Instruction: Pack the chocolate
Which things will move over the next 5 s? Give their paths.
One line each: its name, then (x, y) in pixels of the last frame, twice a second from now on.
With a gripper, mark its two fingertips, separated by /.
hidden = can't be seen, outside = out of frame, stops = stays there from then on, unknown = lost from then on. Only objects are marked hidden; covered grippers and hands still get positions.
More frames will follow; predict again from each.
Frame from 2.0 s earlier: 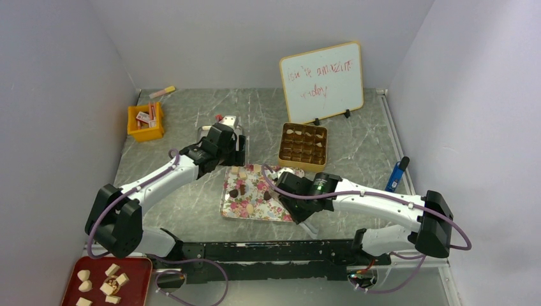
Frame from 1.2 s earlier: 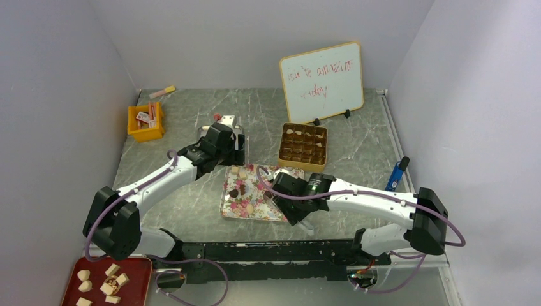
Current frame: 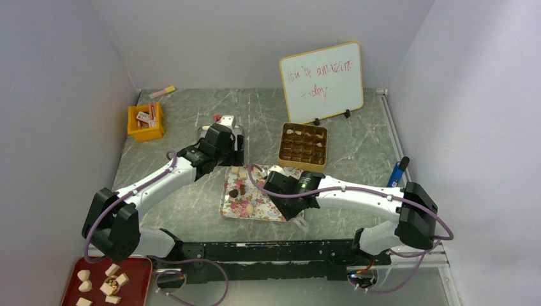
metal tongs: (287, 207) (283, 199) (282, 200) (276, 200) (272, 198) (269, 194) (268, 189) (269, 185) (274, 180) (306, 156) (309, 153)
robot's right gripper: (287, 214)/(294, 208) (284, 204)/(291, 199) (284, 205)/(290, 200) (278, 205)/(284, 201) (275, 205)/(284, 199) (272, 201)/(280, 195) (270, 196)/(277, 192) (268, 193)/(275, 189) (272, 182)/(280, 179) (302, 158)/(310, 156) (303, 157)/(311, 156)

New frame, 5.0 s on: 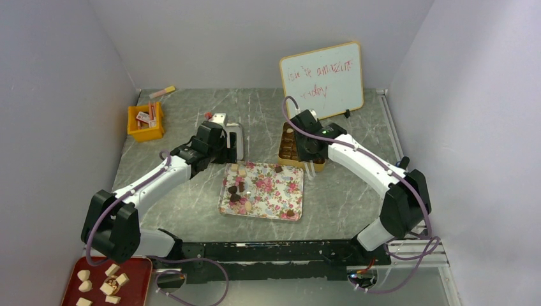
metal tongs: (309, 153) (309, 155) (309, 156) (309, 156) (309, 156) (309, 156) (309, 154) (300, 157) (273, 179) (264, 194) (261, 198)
robot's left gripper: (217, 154)/(236, 155) (217, 154)/(236, 155) (218, 155)/(236, 156) (217, 155)/(236, 156) (217, 155)/(236, 156) (218, 155)/(236, 156) (218, 156)/(236, 156) (218, 156)/(237, 156) (211, 155)/(231, 153) (203, 155)/(223, 152) (202, 154)/(222, 151)
robot's right gripper: (304, 157)/(312, 156) (305, 160)/(313, 159) (304, 161)/(312, 160) (305, 161)/(313, 159) (305, 160)/(313, 159) (304, 161)/(314, 159) (305, 160)/(312, 159) (298, 155)/(305, 153) (272, 187)/(278, 183) (265, 203)/(271, 198) (262, 208)/(269, 202)

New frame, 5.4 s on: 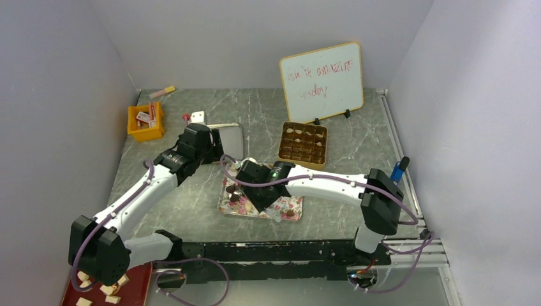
metal tongs: (258, 200) (259, 200) (264, 189) (287, 163) (296, 156) (298, 155) (299, 155) (300, 154) (300, 153) (297, 153) (293, 155)
robot's right gripper: (259, 208)/(267, 201) (261, 206)/(266, 201) (262, 192)/(267, 188) (289, 159)/(295, 157) (294, 158)/(300, 157) (296, 157)/(303, 155) (297, 157)/(303, 156) (297, 157)/(304, 155) (297, 157)/(305, 155) (299, 156)/(304, 154) (288, 160)/(294, 157)

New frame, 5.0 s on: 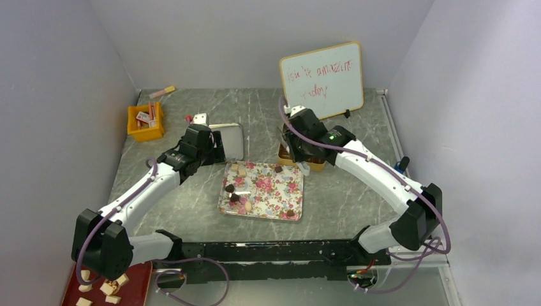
metal tongs: (294, 154) (275, 175) (266, 187) (260, 191) (257, 189) (259, 187) (261, 186) (261, 190) (260, 197) (259, 204) (259, 209)
robot's right gripper: (292, 156)/(297, 154) (270, 182)/(275, 179) (264, 195)/(271, 190) (261, 200)/(268, 194) (256, 195)/(263, 190) (259, 193)/(265, 189) (263, 188)/(268, 184) (260, 193)/(265, 189) (256, 209)/(262, 202) (261, 212)/(267, 205) (261, 217)/(268, 210)

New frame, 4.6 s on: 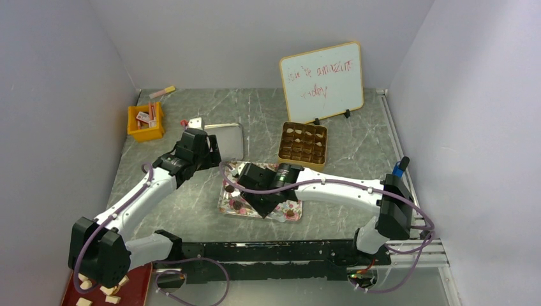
metal tongs: (259, 205) (260, 210) (258, 210) (257, 210) (259, 203) (278, 172) (294, 154) (297, 150) stops
dark heart-shaped chocolate: (237, 205) (235, 205) (234, 202) (234, 201) (236, 192) (261, 153) (283, 137) (286, 134) (288, 134) stops
robot's right gripper: (261, 213)/(267, 205) (261, 218)/(268, 210) (260, 220)/(266, 212) (260, 220)/(265, 212) (260, 212)/(266, 205) (277, 175)/(285, 171) (293, 156)/(301, 154) (297, 152)/(305, 150) stops

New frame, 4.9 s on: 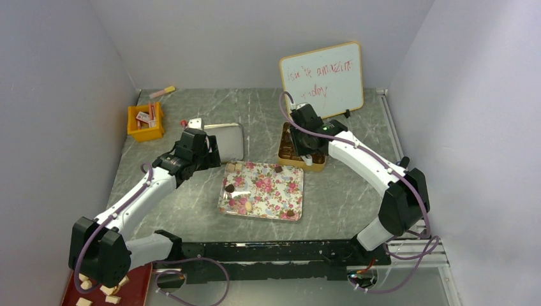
metal tongs: (299, 146) (299, 149) (296, 172) (296, 190) (297, 194) (293, 195) (290, 195) (289, 192) (289, 185) (299, 178) (308, 176)
robot's right gripper: (299, 151)/(306, 149) (300, 147)/(306, 145) (287, 185)/(293, 181) (296, 193)/(302, 190) (296, 200)/(302, 197) (292, 202)/(300, 198) (288, 199)/(297, 195) (288, 198)/(294, 194) (286, 187)/(292, 184) (299, 178)/(307, 176) (315, 177)/(322, 176)

